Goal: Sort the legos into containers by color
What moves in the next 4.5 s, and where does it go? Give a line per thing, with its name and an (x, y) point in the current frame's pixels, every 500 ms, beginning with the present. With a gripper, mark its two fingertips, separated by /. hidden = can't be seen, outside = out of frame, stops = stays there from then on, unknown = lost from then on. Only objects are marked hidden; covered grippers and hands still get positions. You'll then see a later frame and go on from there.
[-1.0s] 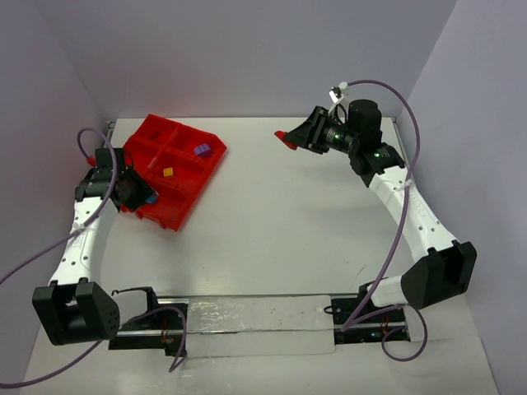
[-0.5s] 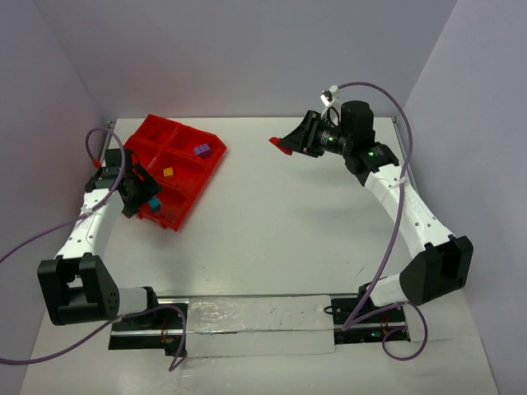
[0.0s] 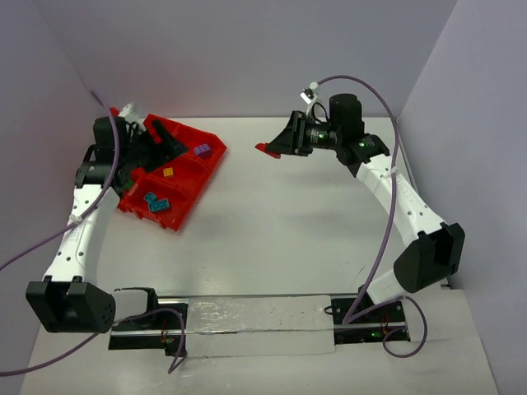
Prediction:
red lego brick: (268, 151) (254, 163) (251, 165) (250, 166) (249, 165) (249, 165) (191, 130) (157, 127) (152, 132) (153, 133)
robot's left gripper: (170, 159)/(188, 148) (237, 155)/(242, 155) (241, 158)/(241, 159) (246, 163)/(244, 164) (247, 167)/(247, 167) (247, 166)/(247, 166) (183, 126)/(188, 121) (151, 129)/(157, 123) (146, 137)/(162, 122) (143, 121)/(165, 106)
robot's right gripper: (266, 149)/(272, 150) (253, 161)/(254, 161) (250, 165)/(250, 164) (249, 165)/(250, 164) (248, 164)/(249, 164) (250, 160)/(256, 159) (278, 146)/(294, 144) (284, 152)/(303, 150) (285, 155)/(305, 152) (298, 150)/(323, 151)

